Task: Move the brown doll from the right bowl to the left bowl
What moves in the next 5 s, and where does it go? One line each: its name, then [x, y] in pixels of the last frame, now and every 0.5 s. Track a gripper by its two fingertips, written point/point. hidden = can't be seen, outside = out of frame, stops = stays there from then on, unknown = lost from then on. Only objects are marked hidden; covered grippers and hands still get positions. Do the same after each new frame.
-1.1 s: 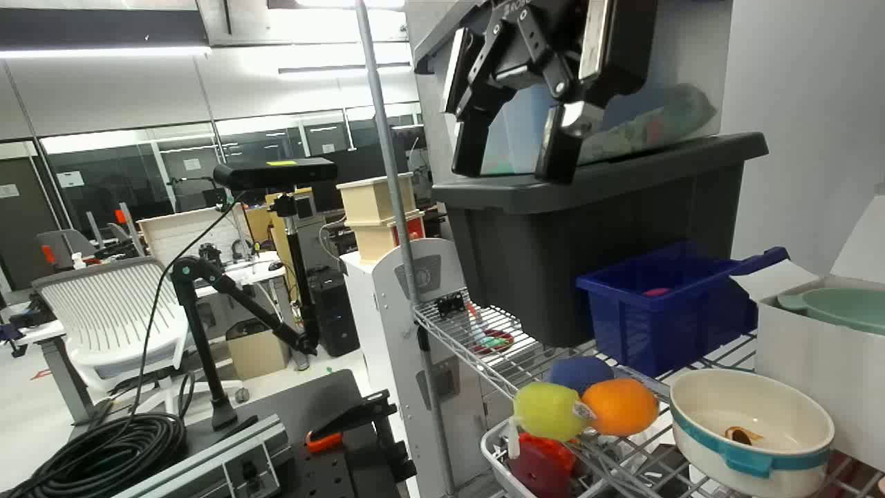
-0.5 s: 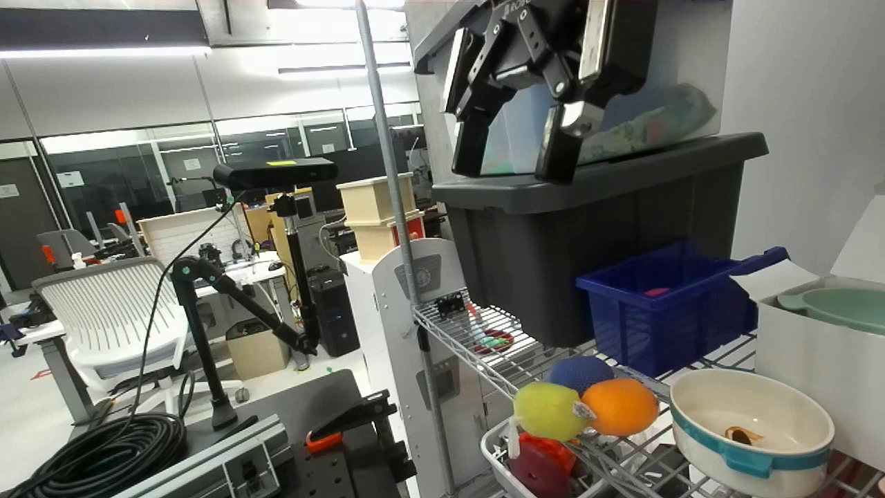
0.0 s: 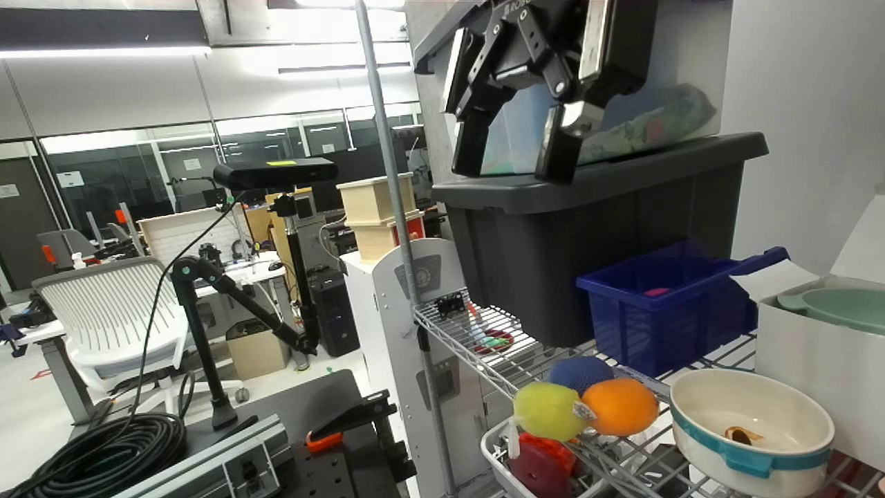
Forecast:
gripper: [545, 185]/[467, 176] [633, 208]/[541, 201] [699, 273]/[611, 259] [794, 346]/[688, 317] outside/[800, 379] outside/[881, 402] outside outside outside outside outside

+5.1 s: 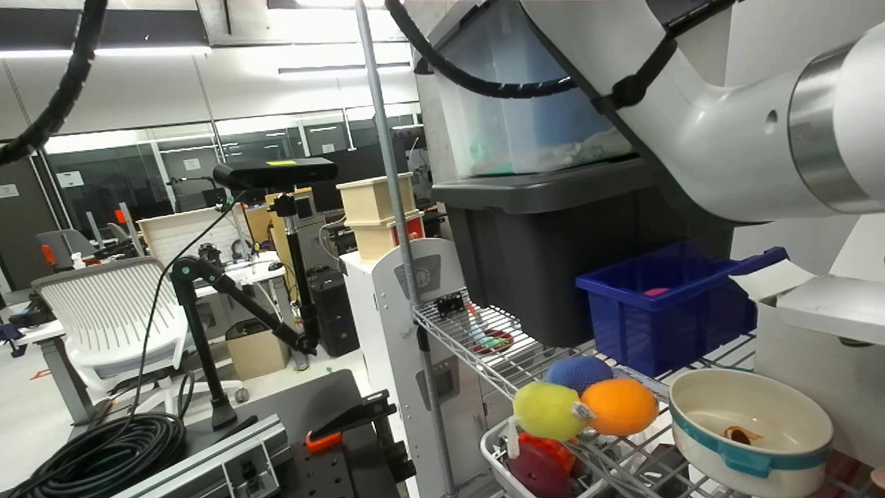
brown plush doll: hidden hidden hidden [751, 356] [733, 368] [762, 413] [769, 423] stops
gripper: outside outside outside/[880, 385] [743, 363]/[737, 361] [719, 372]/[714, 370] [735, 389]/[714, 381] [780, 397]/[699, 366] [786, 393]/[676, 359] [704, 353]/[604, 330] [655, 277]/[557, 273] [581, 256]/[498, 259]

